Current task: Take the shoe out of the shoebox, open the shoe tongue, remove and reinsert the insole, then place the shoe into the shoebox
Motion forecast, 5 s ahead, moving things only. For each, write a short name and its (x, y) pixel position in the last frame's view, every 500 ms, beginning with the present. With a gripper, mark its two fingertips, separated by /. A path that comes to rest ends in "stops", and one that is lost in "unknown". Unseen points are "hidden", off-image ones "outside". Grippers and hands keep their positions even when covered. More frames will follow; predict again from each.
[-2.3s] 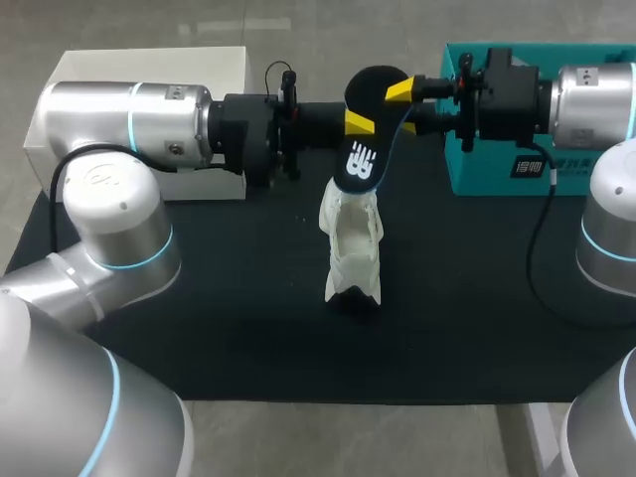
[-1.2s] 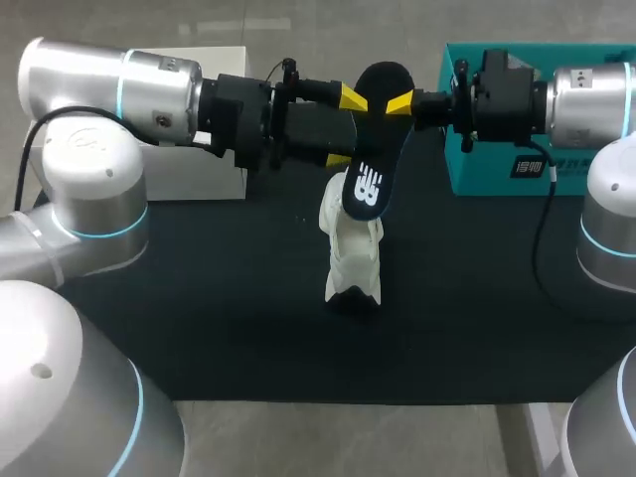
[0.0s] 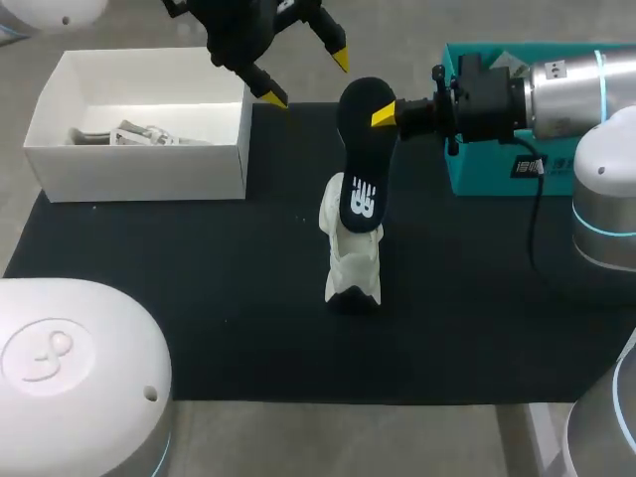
black insole with blue underside: (367, 153) (362, 150) (361, 149) (364, 147) (363, 147) (365, 148) (368, 149) (376, 140) (377, 136) (376, 130) (370, 129)
left gripper: (348, 72)/(287, 108) (367, 66)/(298, 86) (384, 67)/(311, 77) (392, 68)/(318, 74) (392, 72)/(318, 80) (384, 79)/(315, 96) (371, 86)/(310, 116) (361, 79)/(316, 124) (364, 73)/(338, 127) (358, 81)/(349, 131) (363, 101)/(356, 126)
right gripper: (372, 122)/(377, 132) (366, 120)/(371, 130) (366, 119)/(371, 129) (368, 117)/(373, 127) (367, 117)/(372, 127) (369, 118)/(374, 128) (374, 118)/(379, 128) (382, 109)/(387, 119) (384, 105)/(388, 115) (383, 100)/(387, 110) (378, 101)/(382, 111)

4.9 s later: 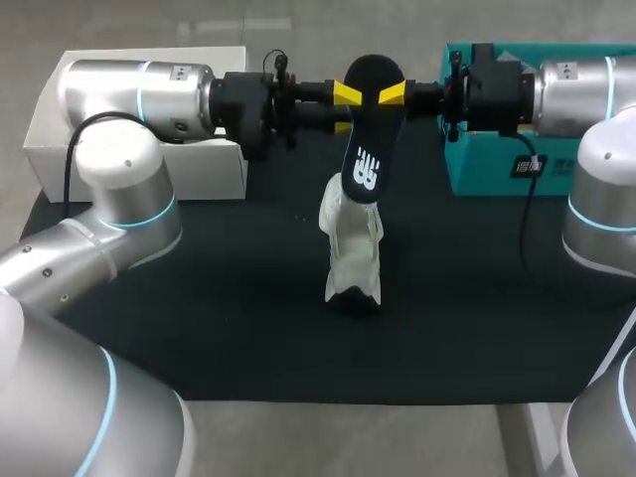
black insole with blue underside: (371, 129) (368, 130) (367, 130) (366, 131) (362, 134) (358, 137) (354, 148) (350, 156) stops
left gripper: (362, 100)/(355, 126) (367, 104)/(360, 126) (370, 107)/(363, 127) (368, 115)/(361, 128) (362, 117)/(356, 130) (357, 119)/(351, 132) (351, 131)/(346, 143) (347, 137)/(342, 149) stops
right gripper: (379, 100)/(383, 110) (375, 101)/(379, 111) (375, 100)/(379, 110) (377, 100)/(382, 113) (387, 99)/(400, 127) (397, 98)/(418, 141) (406, 108)/(431, 148) (462, 126)/(491, 164) (505, 128)/(535, 165) (541, 125)/(571, 162) (544, 130)/(574, 167)

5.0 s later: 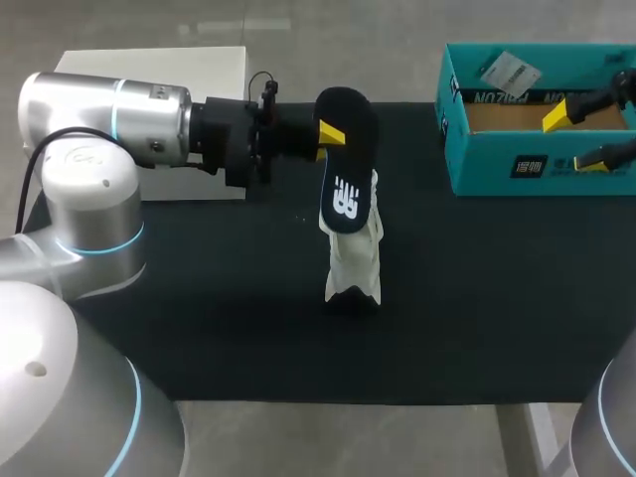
black insole with blue underside: (347, 159) (345, 163) (345, 163) (345, 163) (345, 163) (333, 193) (341, 209) (356, 219) (354, 229) (349, 236) (347, 234)
left gripper: (345, 140)/(340, 152) (342, 144)/(336, 156) (342, 144)/(336, 156) (342, 144)/(336, 156) (342, 144)/(336, 156) (332, 175)/(325, 185) (340, 194)/(334, 204) (355, 208)/(349, 218) (351, 219)/(346, 229) (344, 227)/(339, 236) (342, 225)/(337, 234)
right gripper: (544, 130)/(574, 167) (542, 147)/(573, 186) stops

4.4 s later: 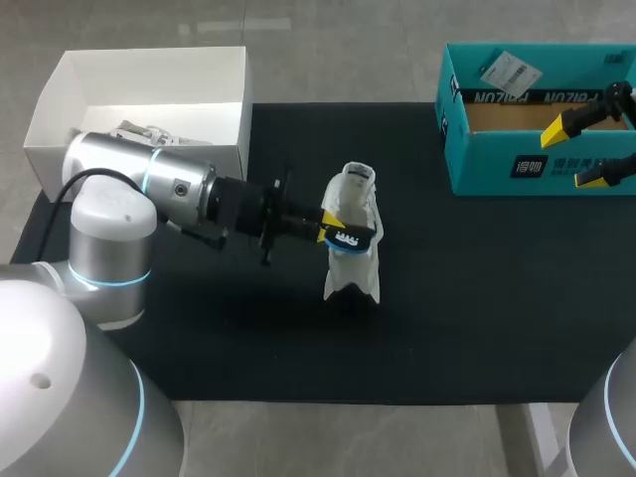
black insole with blue underside: (350, 236) (347, 235) (344, 233) (346, 230) (348, 227) (351, 225) (366, 232) (381, 239) (388, 241) (387, 238) (382, 239)
left gripper: (345, 228)/(340, 236) (342, 225)/(337, 235) (339, 223)/(334, 233) (342, 221)/(337, 231) (347, 219)/(341, 229) (351, 218)/(345, 228) (366, 224)/(360, 233) (381, 230)/(375, 239) (386, 233)/(381, 241) (385, 230)/(379, 240) (381, 230)/(375, 240)

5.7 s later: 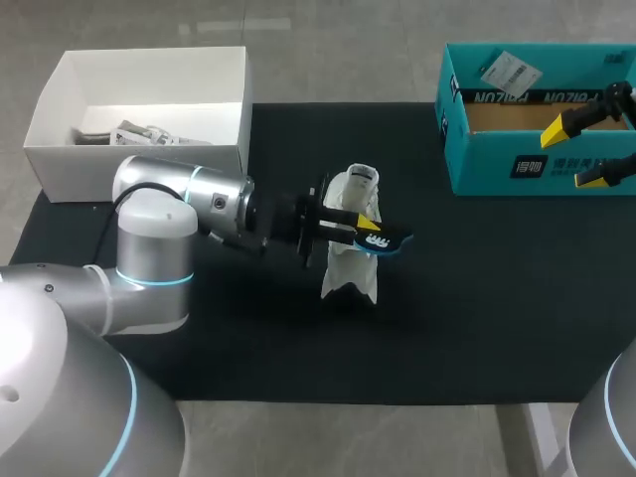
black insole with blue underside: (382, 237) (389, 235) (391, 232) (381, 232) (375, 232) (369, 233) (367, 238) (368, 243) (365, 244) (360, 244) (360, 241)
left gripper: (381, 230)/(376, 238) (387, 229)/(382, 238) (389, 227)/(384, 238) (377, 222)/(372, 233) (371, 222)/(366, 233) (363, 224)/(358, 233) (360, 229)/(355, 238) (363, 237)/(358, 245) (361, 239)/(356, 247) stops

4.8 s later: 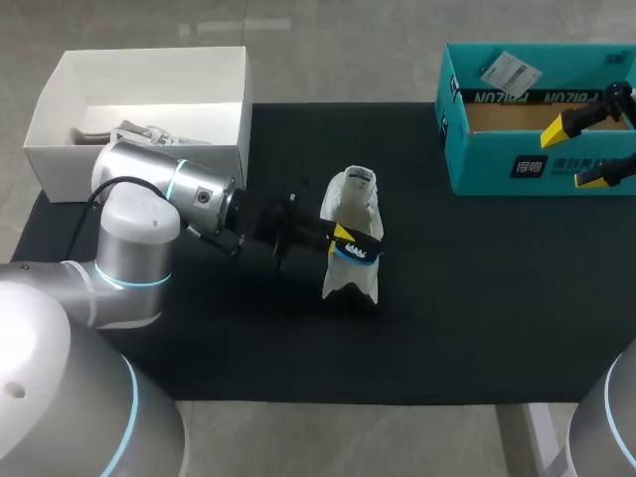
left gripper: (355, 241)/(350, 248) (357, 236)/(353, 244) (357, 230)/(354, 238) (358, 225)/(355, 238) (360, 221)/(356, 247) (359, 223)/(354, 249) (354, 233)/(349, 240) (354, 228)/(352, 238) (356, 225)/(353, 246) (354, 232)/(352, 242) (353, 226)/(352, 235)

